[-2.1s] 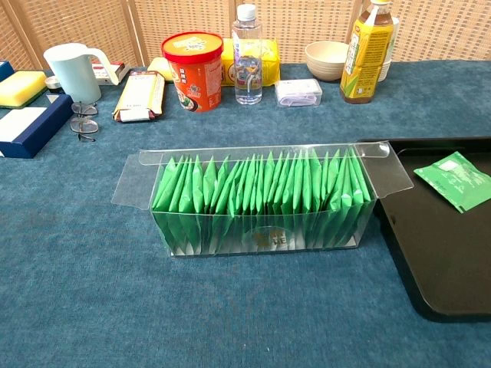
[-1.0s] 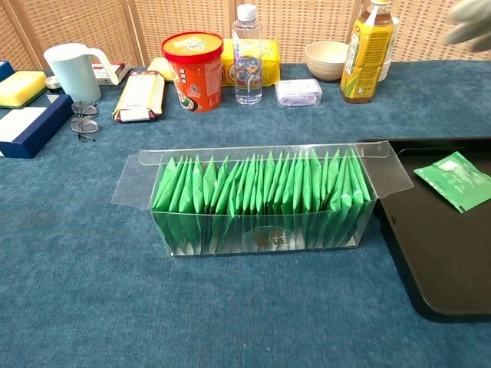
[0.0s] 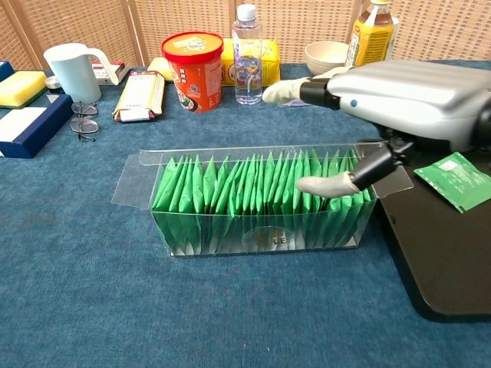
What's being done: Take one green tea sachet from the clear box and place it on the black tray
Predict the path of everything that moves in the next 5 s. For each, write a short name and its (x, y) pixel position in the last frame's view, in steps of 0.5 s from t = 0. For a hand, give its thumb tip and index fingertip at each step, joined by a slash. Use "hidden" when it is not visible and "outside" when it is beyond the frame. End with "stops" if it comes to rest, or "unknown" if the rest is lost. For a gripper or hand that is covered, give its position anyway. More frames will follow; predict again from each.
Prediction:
clear plastic tea box: (263, 199) (263, 199) (265, 186) (265, 176) (265, 169) (265, 166) (266, 173) stops
five-fingered robot hand: (296, 184)/(263, 97) (282, 165)/(265, 123) (279, 133)/(276, 122) (275, 119)/(275, 114) (275, 103)/(278, 116) (277, 97)/(270, 109) (279, 111)/(250, 67) (282, 114)/(250, 51) (267, 107)/(228, 43) (294, 189)/(226, 118) (296, 200)/(236, 145)

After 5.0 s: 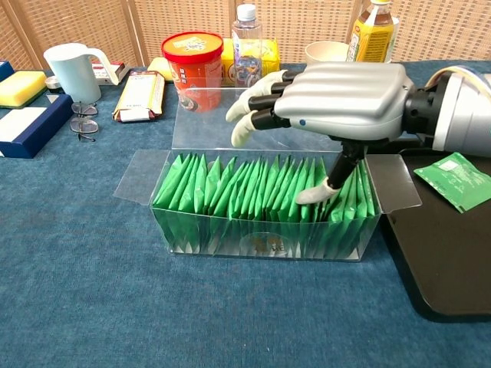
clear plastic tea box: (266, 176) (266, 176) (265, 176) (262, 175) (262, 175) (262, 175) (262, 175) (261, 175) (255, 174) stops
green tea sachet: (295, 207) (292, 206) (289, 204) (287, 203) (290, 203) (282, 199) (280, 200) (282, 201) (270, 197) (263, 189) (263, 191)
five-fingered robot hand: (296, 200)/(236, 145) (283, 199)/(222, 143) (273, 192)/(216, 138) (275, 190)/(221, 142) (279, 191)/(228, 147) (262, 193)/(208, 146) (261, 193)/(209, 152) (265, 191)/(218, 159) (249, 190)/(204, 156) (237, 176)/(208, 157) (240, 171)/(235, 171)

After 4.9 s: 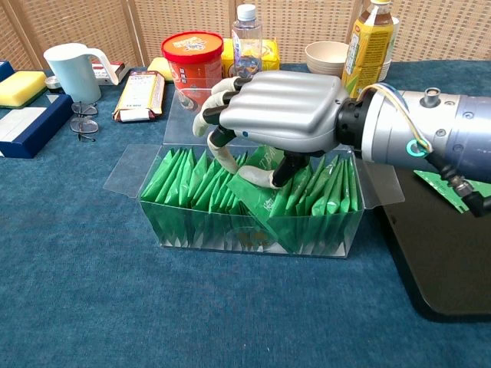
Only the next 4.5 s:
green tea sachet: (263, 191) (264, 189) (265, 177) (276, 145) (326, 74) (420, 72) (470, 120) (442, 186) stops
five-fingered robot hand: (239, 171)/(235, 171) (240, 169)/(237, 171) (242, 156)/(239, 159) (260, 115)/(255, 118) (319, 27)/(311, 27) (421, 28)/(412, 28) (477, 81)/(467, 83) (485, 83)/(452, 74) (489, 51)/(469, 30) outside

